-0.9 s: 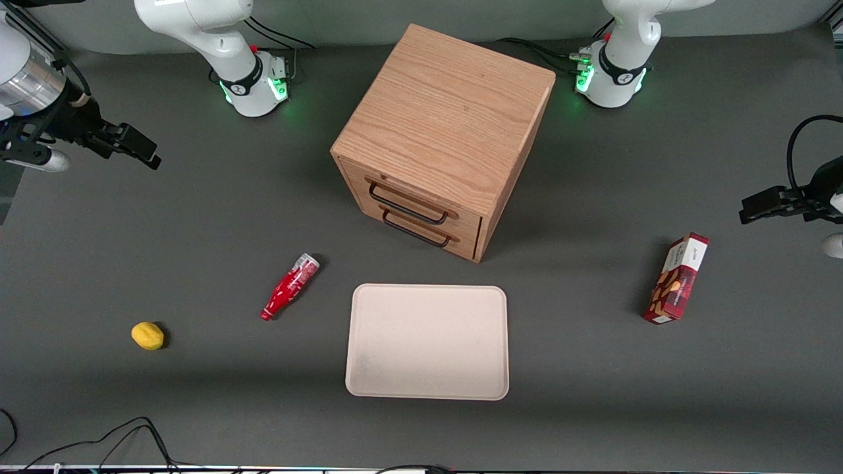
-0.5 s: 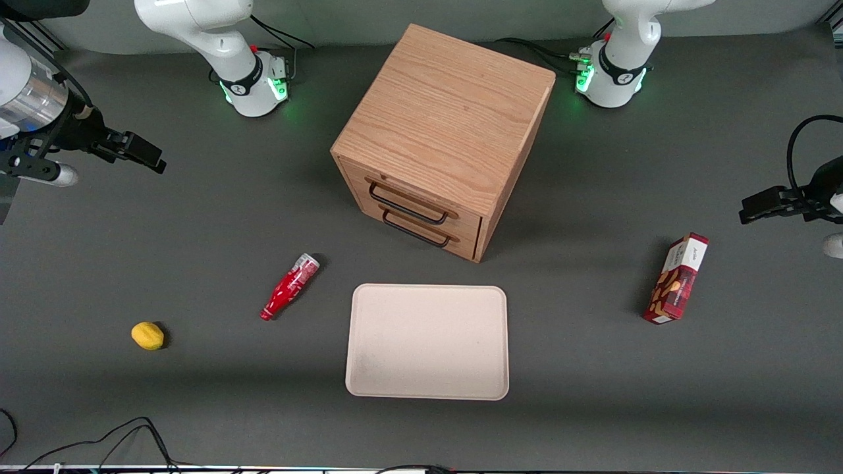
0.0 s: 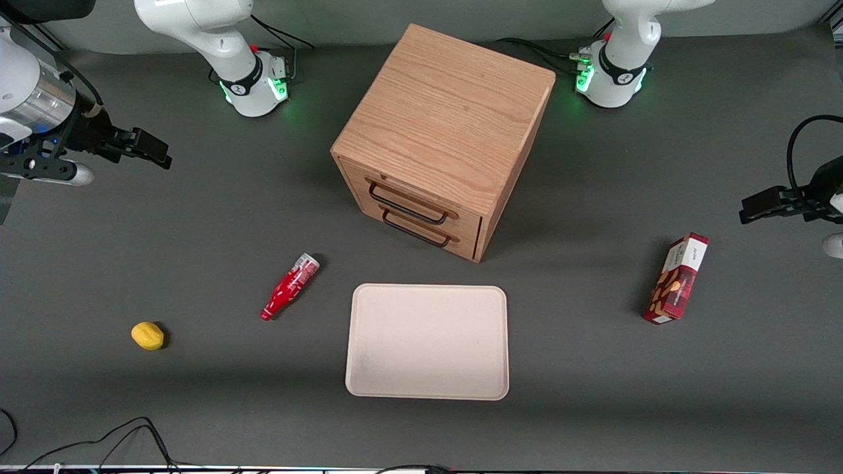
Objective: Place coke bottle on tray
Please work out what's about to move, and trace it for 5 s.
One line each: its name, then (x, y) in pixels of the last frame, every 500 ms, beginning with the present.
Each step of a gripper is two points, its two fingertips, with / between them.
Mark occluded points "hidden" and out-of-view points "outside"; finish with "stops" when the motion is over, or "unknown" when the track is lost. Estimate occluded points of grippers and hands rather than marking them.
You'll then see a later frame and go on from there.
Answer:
red coke bottle: (291, 286) (291, 286) (291, 286) (291, 286) (292, 286) (284, 286) (286, 294) (332, 320) (366, 336) (372, 337) (377, 338)
gripper: (122, 159)/(168, 164) (178, 201)/(217, 215) (261, 250)/(289, 274) (276, 268)/(299, 292) (288, 276)/(304, 291) (290, 279)/(305, 290) (261, 283)/(284, 286) (340, 320)/(361, 319) (364, 332)/(383, 333) (362, 333)/(388, 335) (357, 334)/(390, 335)

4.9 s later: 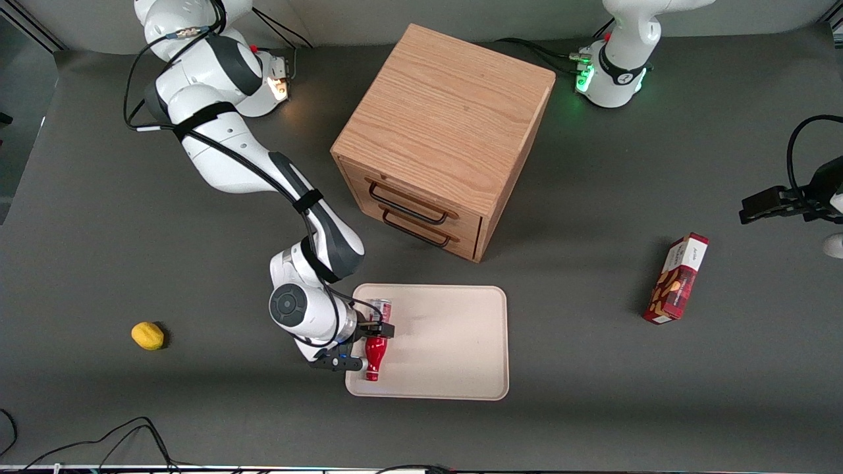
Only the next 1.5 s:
gripper: (357, 333)/(389, 335) (348, 344)/(384, 344) (207, 273)/(255, 274) (98, 173)/(149, 183)

